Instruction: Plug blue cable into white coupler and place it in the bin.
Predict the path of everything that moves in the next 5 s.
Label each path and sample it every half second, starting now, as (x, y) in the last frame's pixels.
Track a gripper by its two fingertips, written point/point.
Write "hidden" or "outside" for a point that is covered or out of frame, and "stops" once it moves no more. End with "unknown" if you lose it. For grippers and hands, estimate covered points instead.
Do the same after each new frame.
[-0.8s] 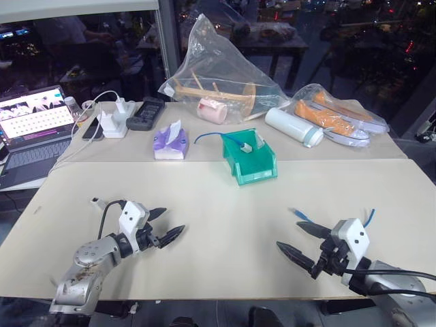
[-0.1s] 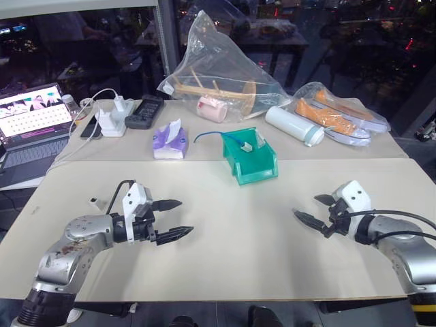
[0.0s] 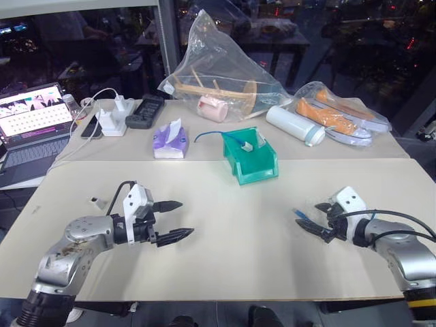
blue cable: (335, 229) (327, 225) (274, 230) (273, 229) (273, 229) (283, 218) (292, 213) (296, 213) (304, 198) (298, 169) (284, 157)
left gripper: (194, 230)/(183, 204) (197, 226)/(186, 199) (221, 236)/(217, 204) (234, 257)/(233, 225) (237, 245)/(236, 235) (251, 231)/(250, 226) (262, 226)/(261, 221) (266, 226)/(264, 221) (236, 208)/(226, 196) (191, 194)/(173, 176) (160, 197)/(143, 185)
right gripper: (295, 219)/(314, 206) (281, 221)/(285, 217) (234, 242)/(236, 236) (252, 245)/(257, 221) (274, 246)/(284, 220) (273, 234)/(278, 224) (269, 226)/(266, 214) (267, 223)/(264, 212) (270, 210)/(268, 202) (262, 191)/(260, 184) (253, 191)/(251, 185)

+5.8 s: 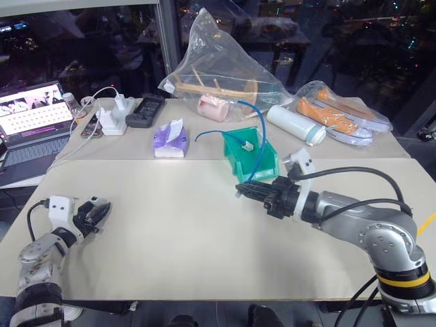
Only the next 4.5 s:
blue cable: (262, 138) (269, 151) (273, 163) (270, 174) (270, 175) (266, 177) (262, 180) (256, 183) (259, 155) (262, 128)
white coupler: (99, 203) (162, 210) (227, 219) (240, 225) (242, 226) (244, 226) (244, 228) (244, 230) (247, 201) (249, 172)
left gripper: (111, 202)/(95, 200) (170, 213)/(161, 208) (232, 225)/(228, 216) (247, 230)/(238, 222) (248, 231)/(240, 223) (250, 232)/(242, 224) (250, 234)/(242, 226) (250, 236)/(242, 228) (239, 230)/(225, 219) (227, 224)/(208, 210)
right gripper: (238, 191)/(236, 185) (244, 195)/(242, 189) (247, 202)/(245, 197) (243, 215)/(240, 208) (244, 216)/(241, 210) (245, 217)/(243, 212) (245, 220)/(242, 214) (243, 223)/(240, 217) (247, 194)/(244, 189) (250, 166)/(248, 161)

